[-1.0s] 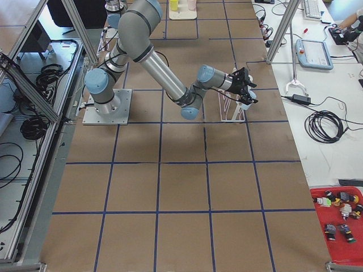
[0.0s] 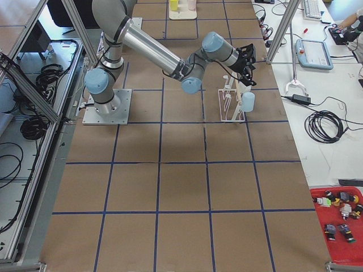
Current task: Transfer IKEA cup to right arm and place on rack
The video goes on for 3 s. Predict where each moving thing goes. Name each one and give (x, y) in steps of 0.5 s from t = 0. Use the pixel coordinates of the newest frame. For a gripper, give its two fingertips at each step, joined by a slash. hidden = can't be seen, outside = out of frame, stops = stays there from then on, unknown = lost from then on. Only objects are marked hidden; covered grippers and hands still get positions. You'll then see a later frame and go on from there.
robot's right gripper: (255, 69)/(255, 84) (237, 53)/(238, 65) (215, 44)/(216, 55) (198, 34)/(199, 45) (187, 34)/(188, 44) stops

